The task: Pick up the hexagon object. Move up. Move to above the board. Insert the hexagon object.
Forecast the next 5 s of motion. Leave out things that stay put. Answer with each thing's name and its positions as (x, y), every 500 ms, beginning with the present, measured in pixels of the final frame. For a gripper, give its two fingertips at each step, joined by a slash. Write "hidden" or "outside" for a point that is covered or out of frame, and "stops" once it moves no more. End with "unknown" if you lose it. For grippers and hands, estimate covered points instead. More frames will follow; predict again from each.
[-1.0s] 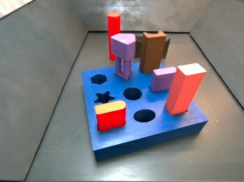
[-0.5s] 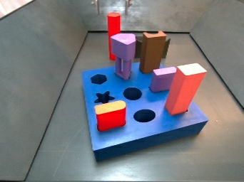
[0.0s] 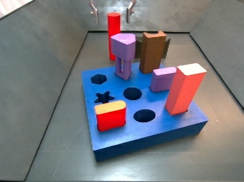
red hexagonal peg: (114, 37) (114, 37) (114, 37) (114, 36) (115, 34) (114, 20) (112, 7) (109, 1) (108, 0) (109, 0) (111, 0)
gripper: (127, 23)/(101, 25) (128, 26)/(102, 28) (120, 27)/(108, 27) (120, 27)/(109, 28) (121, 23)/(109, 23) (121, 9)/(108, 10) outside outside outside outside outside

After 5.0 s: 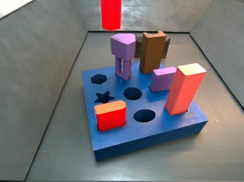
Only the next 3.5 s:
red hexagonal peg: (111, 0) (104, 11) (98, 23) (95, 34) (93, 44) (94, 53) (97, 60) (101, 66)
gripper: outside outside (109, 3)/(88, 2) (99, 31)/(80, 32) (99, 36)/(81, 37) (104, 36)/(86, 37) (108, 37)/(90, 38) (111, 51)/(94, 52)

